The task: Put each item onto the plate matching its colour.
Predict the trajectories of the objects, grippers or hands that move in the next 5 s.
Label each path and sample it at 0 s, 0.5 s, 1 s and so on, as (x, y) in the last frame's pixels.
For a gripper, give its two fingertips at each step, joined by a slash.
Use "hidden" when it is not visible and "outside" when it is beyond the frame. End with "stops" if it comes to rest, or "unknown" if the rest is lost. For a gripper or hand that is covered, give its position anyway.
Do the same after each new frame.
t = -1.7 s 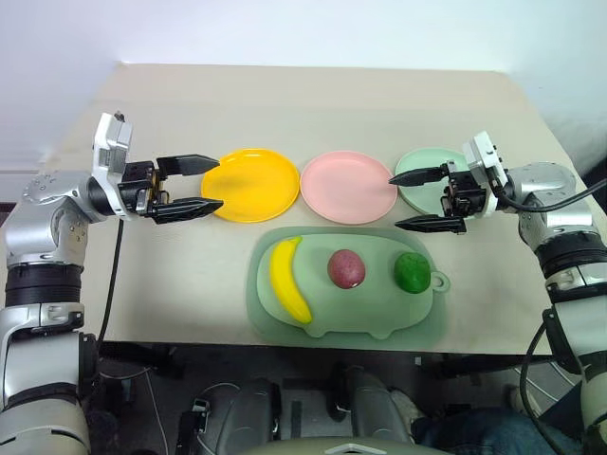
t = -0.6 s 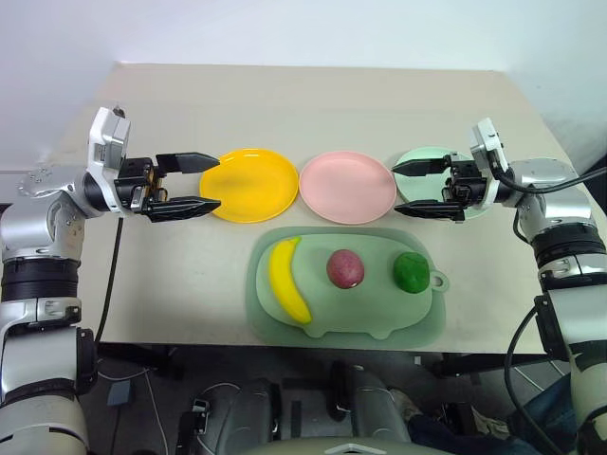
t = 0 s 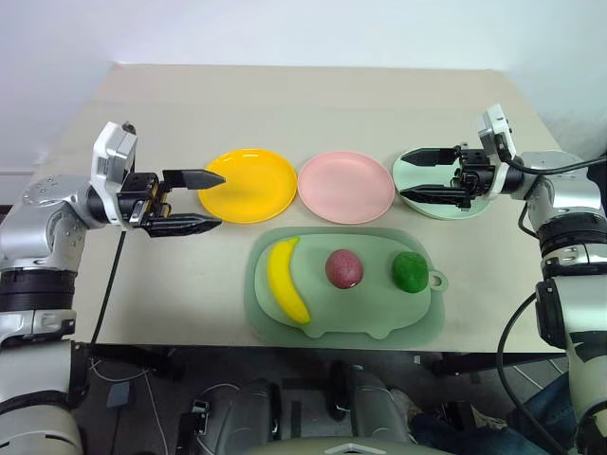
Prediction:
green lime: (412, 272) (412, 272) (412, 272) (412, 272) (412, 272) (412, 272) (411, 271) (409, 255) (416, 200) (432, 184) (428, 185)
left gripper: (226, 180)/(223, 221) (222, 184)/(219, 224) (219, 187)/(216, 228) (219, 185)/(217, 225) (218, 180)/(217, 219) (219, 179)/(218, 218) (219, 180)/(218, 218) (219, 179)/(217, 218) (218, 179)/(217, 218) stops
right gripper: (400, 157)/(398, 192) (415, 165)/(404, 197) (430, 173)/(410, 201) (433, 186)/(407, 205) (425, 213)/(398, 225) (414, 241)/(388, 259) (410, 249)/(385, 271) (408, 239)/(387, 260) (414, 187)/(394, 201) (434, 169)/(412, 180) (441, 138)/(406, 143)

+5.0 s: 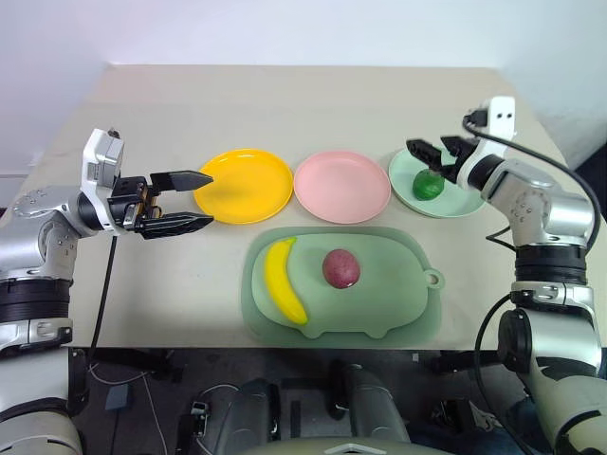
purple passion fruit: (345, 268) (345, 268) (345, 268) (344, 265) (339, 258) (350, 198) (347, 190) (350, 196) (347, 195) (345, 197) (344, 199)
left gripper: (213, 179)/(214, 218) (214, 177)/(215, 216) (215, 175)/(216, 214) (215, 174)/(217, 214) (215, 175)/(217, 214) (215, 176)/(217, 215) (216, 177)/(217, 217) (217, 177)/(218, 217) (220, 179)/(220, 219) (228, 199)/(228, 232) (236, 224)/(237, 249)
right gripper: (441, 138)/(406, 143) (401, 176)/(376, 194) (361, 214)/(346, 245) (336, 237)/(328, 275) (336, 237)/(327, 272) (351, 182)/(335, 205) (362, 163)/(338, 178) (375, 167)/(356, 194) (408, 209)/(406, 249) (414, 217)/(418, 259) (412, 215)/(420, 255)

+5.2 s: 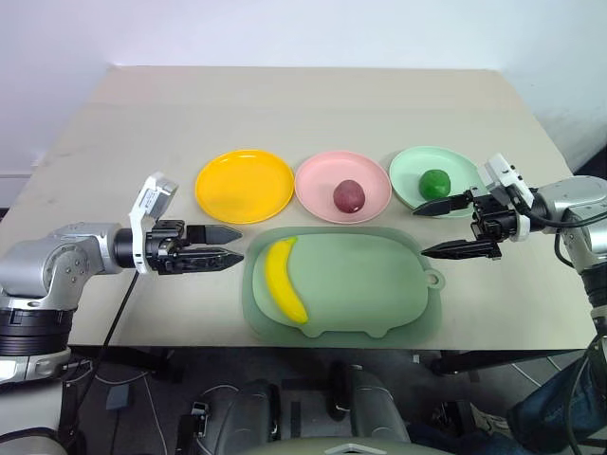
yellow banana: (285, 281) (285, 281) (285, 281) (287, 281) (282, 287) (276, 274) (254, 209) (233, 184) (245, 186) stops
left gripper: (243, 235)/(245, 257) (243, 241)/(262, 259) (265, 257)/(291, 271) (275, 262)/(297, 276) (284, 265)/(296, 270) (279, 253)/(291, 257) (254, 193)/(265, 194) (227, 173)/(236, 169) (225, 179)/(243, 167) (218, 151)/(243, 140) (224, 189)/(229, 221)
right gripper: (412, 212)/(420, 252) (408, 214)/(415, 253) (403, 217)/(411, 256) (399, 216)/(407, 256) (401, 216)/(406, 255) (402, 216)/(407, 255) (402, 214)/(406, 253) (402, 214)/(406, 252) (402, 216)/(406, 253) (401, 218)/(405, 255) (389, 206)/(392, 244)

